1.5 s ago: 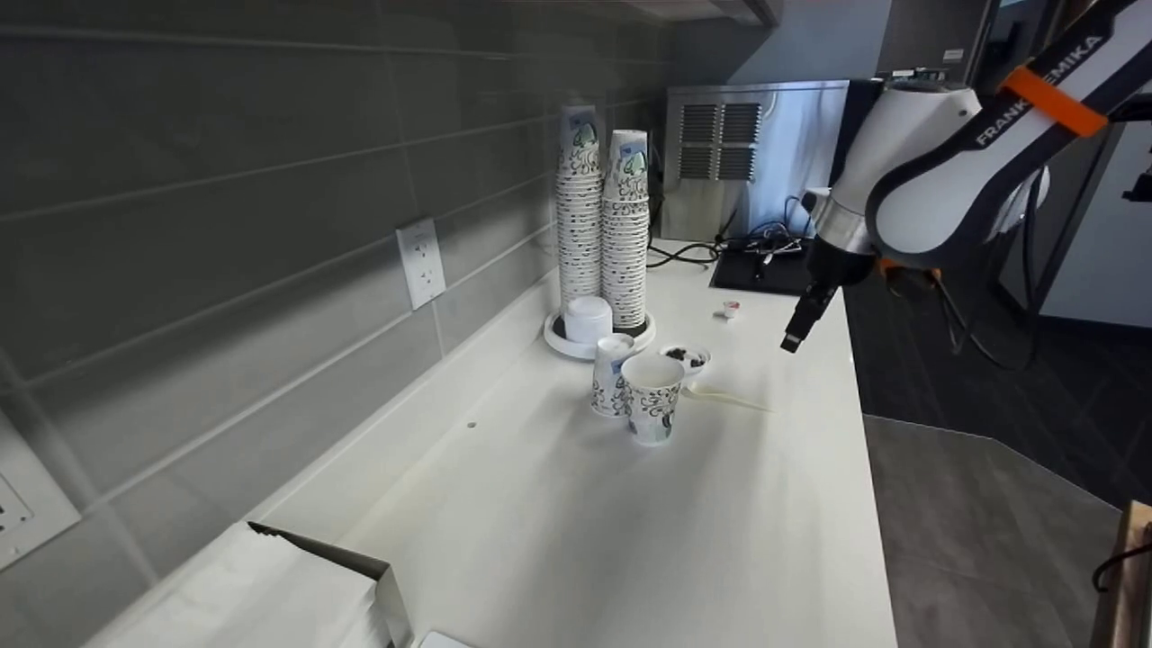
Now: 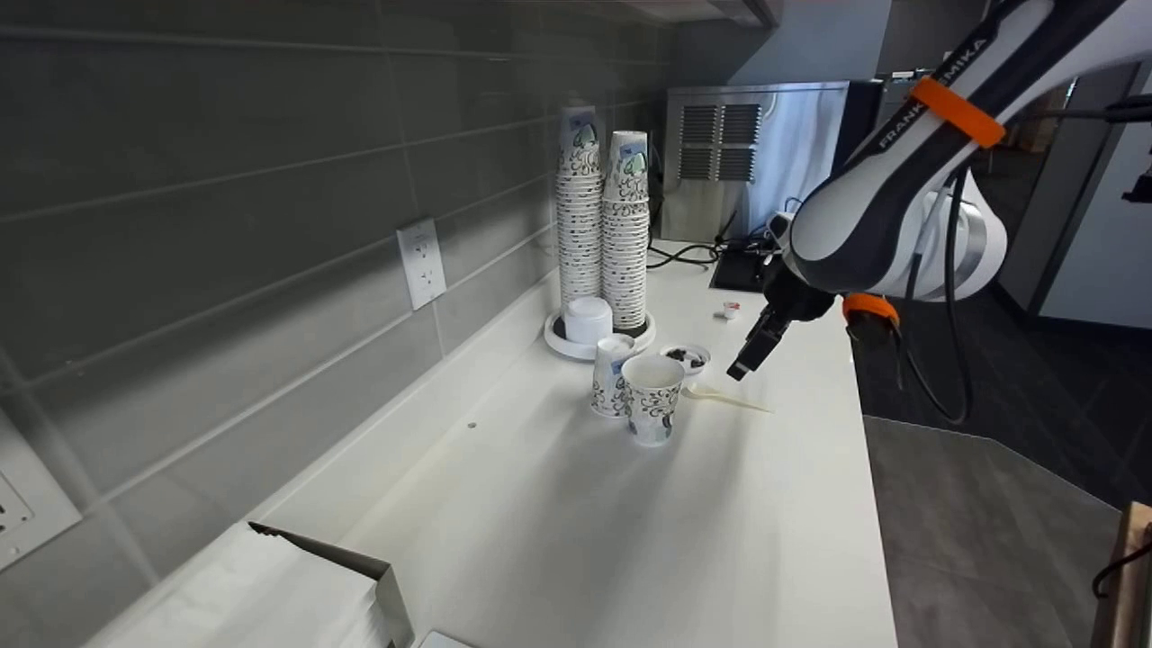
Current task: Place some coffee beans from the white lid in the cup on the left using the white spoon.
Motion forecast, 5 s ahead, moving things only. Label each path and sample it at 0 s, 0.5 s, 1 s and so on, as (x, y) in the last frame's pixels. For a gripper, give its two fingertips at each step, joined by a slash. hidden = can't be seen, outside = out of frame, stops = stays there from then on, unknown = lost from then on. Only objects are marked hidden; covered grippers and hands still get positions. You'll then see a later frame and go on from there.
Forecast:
white plastic spoon: (724, 398) (724, 398) (724, 398) (724, 398) (724, 398) (724, 398) (724, 398) (724, 392) (725, 383) (724, 379) (722, 374)
gripper: (751, 344)/(734, 375) (766, 333)/(752, 359) (774, 354)/(765, 380) (759, 372)/(752, 398) (743, 378)/(736, 402) (733, 392)/(729, 402) (728, 397)/(727, 401) (726, 397)/(725, 401) (730, 383)/(727, 386) (724, 388)/(719, 390) (730, 375)/(725, 377)

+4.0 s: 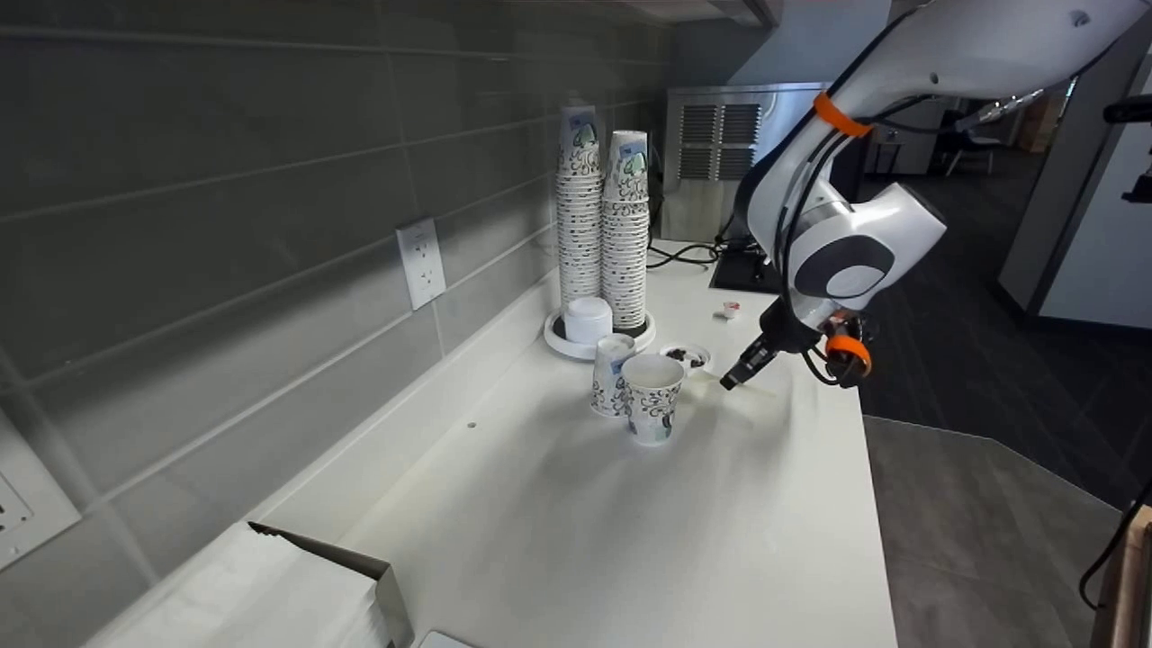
white plastic spoon: (725, 383) (724, 379) (722, 374) (723, 373) (734, 380) (739, 373) (743, 365) (738, 355) (717, 320) stops
gripper: (730, 383)/(727, 386) (724, 388)/(719, 390) (730, 375)/(725, 377) (731, 373)/(726, 374) (743, 379)/(737, 382) (753, 374)/(747, 377) (761, 366)/(755, 369) (751, 357)/(746, 360) (727, 319)/(722, 322) (728, 296)/(722, 299) (730, 297)/(724, 300)

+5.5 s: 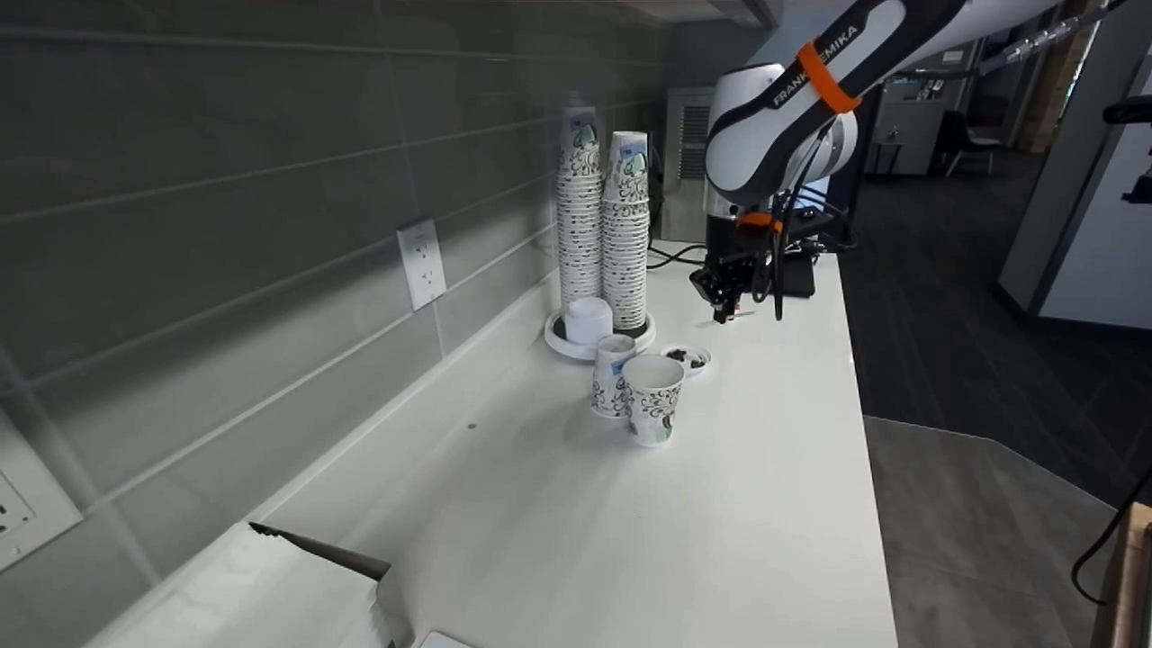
white plastic spoon: (718, 319) (720, 329) (718, 337) (710, 343) (706, 345) (701, 348) (697, 350) (693, 351) (691, 351) stops
gripper: (728, 316)/(722, 319) (730, 327)/(724, 329) (729, 336)/(723, 338) (719, 342)/(713, 343) (710, 346)/(704, 347) (712, 350)/(706, 351) (708, 351)/(703, 352) (705, 350)/(699, 351) (702, 350)/(696, 350) stops

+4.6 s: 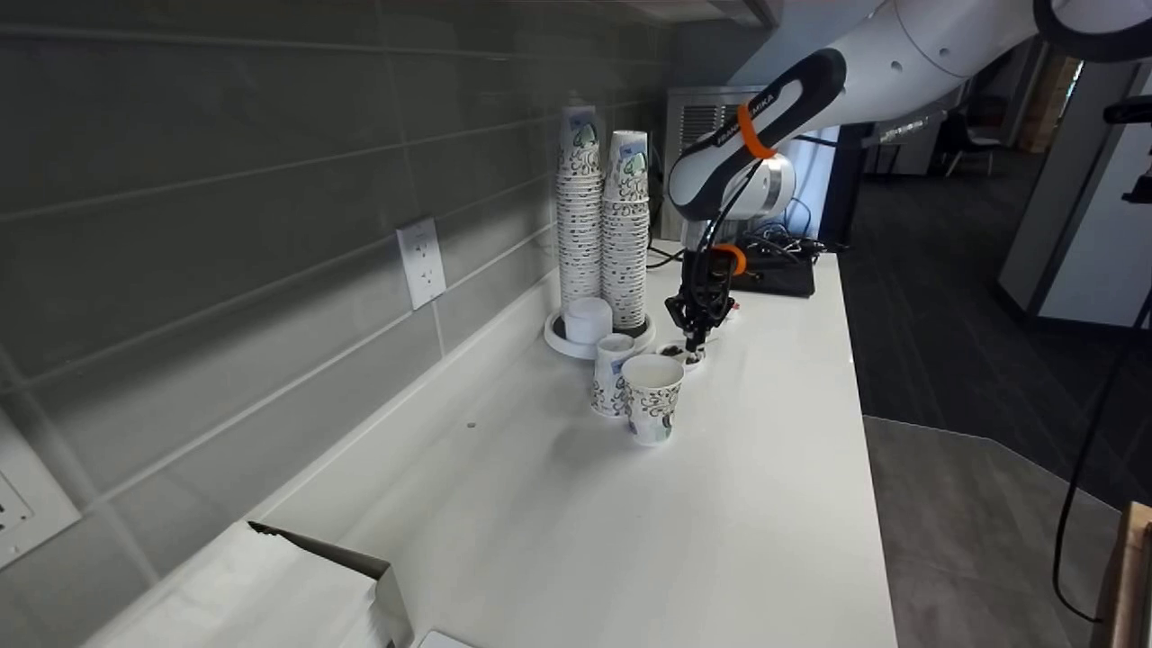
white plastic spoon: (688, 349) (683, 346) (681, 346) (681, 347) (680, 348) (681, 350) (682, 351) (684, 352) (687, 352) (698, 347) (716, 334)
dark coffee beans: (671, 351) (666, 348) (665, 346) (664, 344) (664, 344) (664, 344) (665, 344) (667, 346) (671, 347) (679, 339) (690, 327)
gripper: (700, 350)/(694, 351) (693, 346)/(687, 346) (688, 344)/(683, 345) (687, 345)/(682, 346) (688, 349)/(683, 351) (688, 351)/(683, 353) (688, 351)/(683, 354) (691, 354)/(686, 357) (696, 352)/(691, 355) (704, 346)/(699, 349) (724, 331)/(719, 335)

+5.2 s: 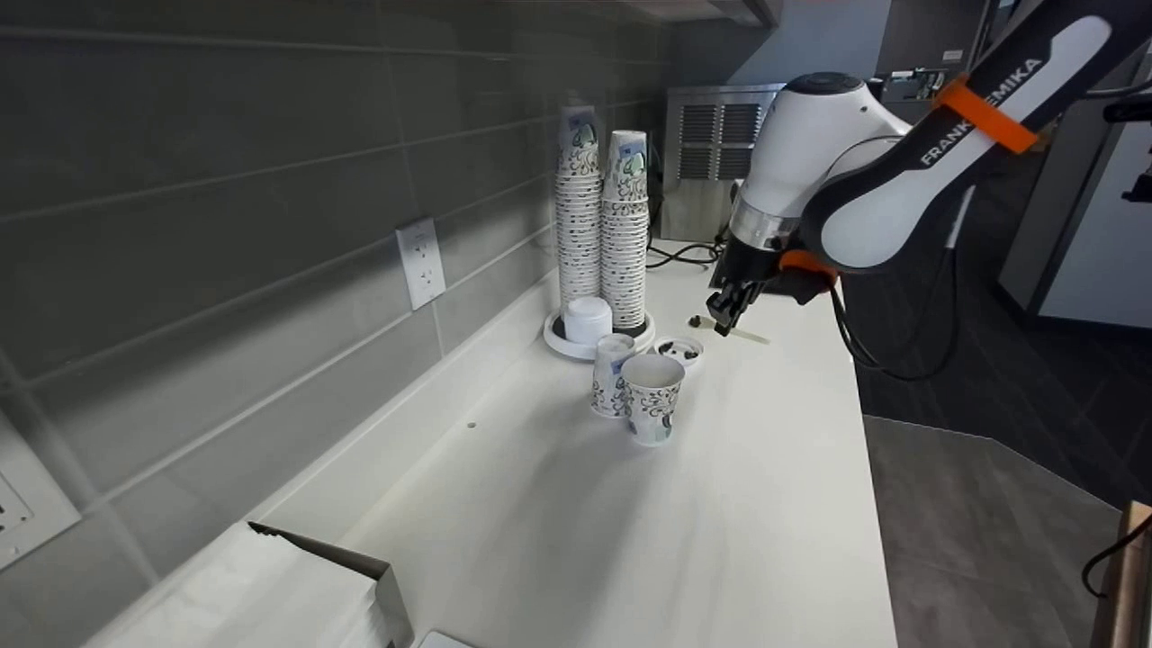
white plastic spoon: (724, 329) (714, 344) (713, 353) (709, 353) (707, 351) (706, 354) (704, 356) (688, 357) (683, 359) stops
dark coffee beans: (695, 322) (678, 339) (673, 349) (669, 351) (666, 349) (666, 354) (666, 358) (651, 359) (646, 362) hidden hidden
gripper: (726, 327)/(721, 331) (715, 342)/(712, 347) (713, 350)/(710, 355) (707, 350)/(705, 356) (705, 346)/(703, 352) (710, 346)/(708, 353) (703, 350)/(701, 358) (684, 348)/(683, 356) (681, 351)/(680, 360) (692, 336)/(692, 346) (692, 328)/(692, 337)

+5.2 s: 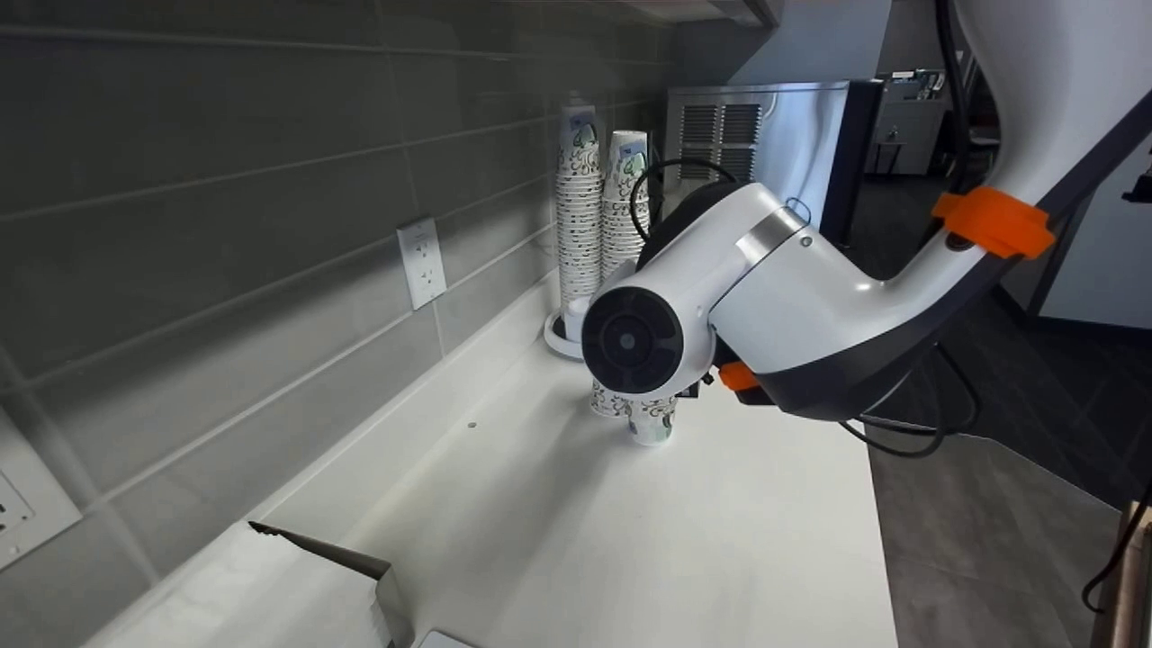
white plastic spoon: (682, 367) (674, 364) (673, 344) (718, 270) (736, 275) (741, 290) (752, 323) (751, 342) (753, 357) (743, 364) (736, 369)
gripper: (690, 336)/(690, 345) (681, 335)/(681, 344) (688, 305)/(685, 314) (720, 266)/(715, 272) (738, 272)/(733, 277) (739, 281)/(734, 285) (756, 322)/(750, 324) (756, 341)/(749, 342) (758, 357)/(752, 358) (751, 367)/(744, 369) (751, 357)/(723, 366)

